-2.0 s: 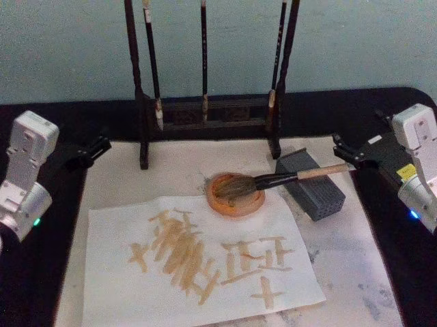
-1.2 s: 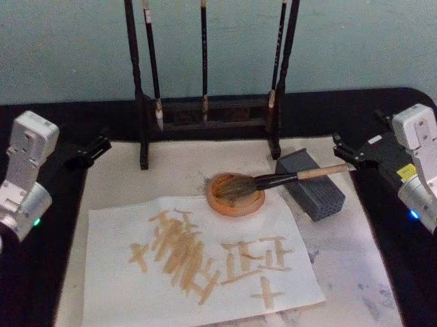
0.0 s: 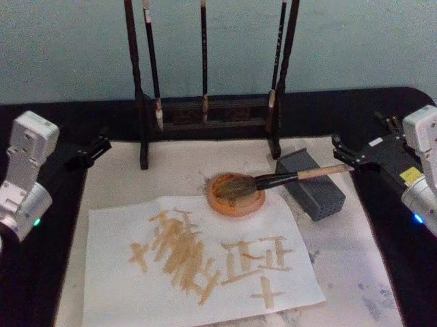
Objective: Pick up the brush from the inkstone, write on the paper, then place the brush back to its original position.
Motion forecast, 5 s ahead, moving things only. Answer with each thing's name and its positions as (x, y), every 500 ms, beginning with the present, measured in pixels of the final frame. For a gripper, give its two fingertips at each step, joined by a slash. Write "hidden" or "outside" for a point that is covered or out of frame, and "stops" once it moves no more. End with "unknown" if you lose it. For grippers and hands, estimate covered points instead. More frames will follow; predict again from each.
robot's right gripper: (335, 140)/(375, 118) (346, 149)/(388, 128) (359, 169)/(401, 152) (357, 181)/(394, 170) (356, 175)/(386, 172) (349, 172)/(375, 172) (344, 170)/(369, 171) (339, 170)/(362, 173) (332, 168)/(354, 171) (330, 167)/(352, 169) (334, 167)/(348, 168)

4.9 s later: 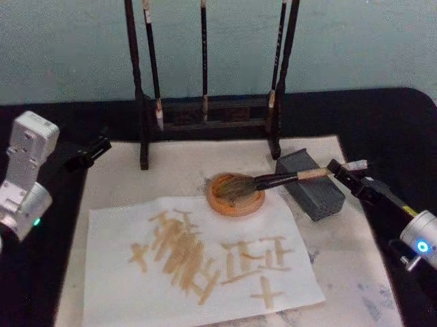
large calligraphy brush: (287, 178) (287, 176) (287, 174) (286, 172) (284, 170) (277, 164) (271, 160) (263, 170) (246, 192) (231, 215) (234, 228)
robot's right gripper: (333, 166)/(348, 168) (337, 167)/(345, 168) (338, 168)/(345, 168) (338, 165)/(344, 166) (334, 159)/(338, 159) (320, 150)/(324, 149) (310, 143)/(315, 140) (295, 154)/(300, 148) (278, 178)/(282, 170) (260, 206)/(264, 197) (255, 220)/(259, 212)

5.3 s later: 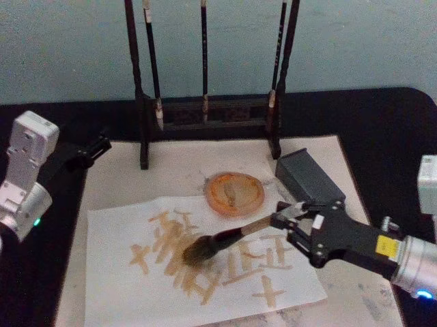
large calligraphy brush: (242, 231) (279, 228) (263, 228) (247, 228) (245, 233) (258, 237) (285, 226) (277, 217) (232, 236) (254, 233) (276, 231)
robot's right gripper: (275, 220)/(279, 212) (316, 218)/(320, 210) (345, 206)/(350, 199) (302, 205)/(306, 196) (268, 232)/(272, 224) (299, 231)/(303, 224) (334, 218)/(338, 212) (320, 211)/(325, 203) (270, 227)/(274, 218) (279, 234)/(283, 227) (316, 225)/(320, 218)

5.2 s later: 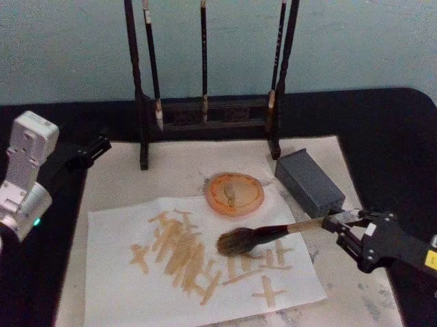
large calligraphy brush: (285, 230) (289, 219) (257, 238) (251, 238) (268, 234) (279, 217) (284, 190) (287, 162) (291, 158) (291, 160) (292, 162)
robot's right gripper: (327, 222)/(331, 216) (333, 213)/(337, 206) (297, 229)/(300, 221) (293, 225)/(296, 217) (308, 223)/(312, 216) (325, 213)/(328, 207) (332, 175)/(335, 170) (334, 142)/(337, 139) (334, 142)/(337, 139) (333, 143)/(336, 142) (335, 145)/(338, 144)

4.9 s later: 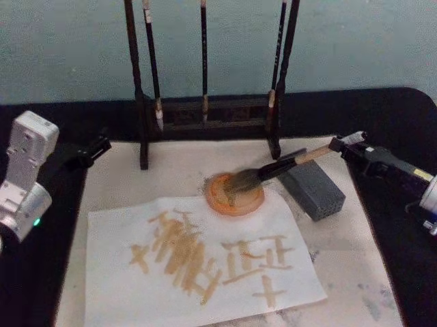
large calligraphy brush: (291, 162) (294, 163) (299, 157) (297, 154) (291, 152) (285, 152) (284, 153) (286, 154) (287, 156) (288, 166) (287, 179)
round orange inkstone: (236, 194) (236, 192) (241, 186) (244, 180) (241, 176) (237, 175) stops
white paper with brush marks: (195, 260) (198, 258) (207, 250) (212, 246) (214, 243) stops
dark gray box: (310, 185) (311, 184) (314, 181) (317, 178) stops
stained beige felt mat: (223, 237) (223, 237) (227, 235) (232, 233) stops
robot's right gripper: (335, 145)/(338, 143) (338, 149)/(341, 148) (345, 146)/(349, 145) (346, 145)/(349, 145) (337, 146)/(340, 145) (329, 145)/(331, 144) (327, 147)/(330, 145) (324, 148)/(330, 146) (321, 149)/(335, 142) (330, 154)/(348, 144) (345, 159)/(365, 149)

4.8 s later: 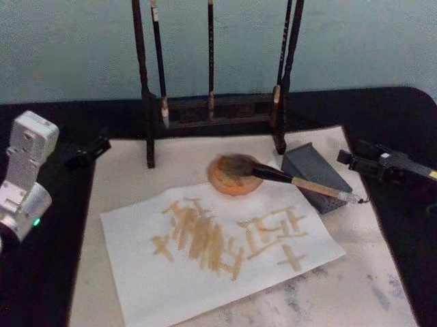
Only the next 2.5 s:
robot's right gripper: (341, 157)/(360, 148) (349, 162)/(370, 150) (345, 169)/(369, 147) (321, 195)/(345, 162) (285, 219)/(307, 180) (274, 227)/(295, 188)

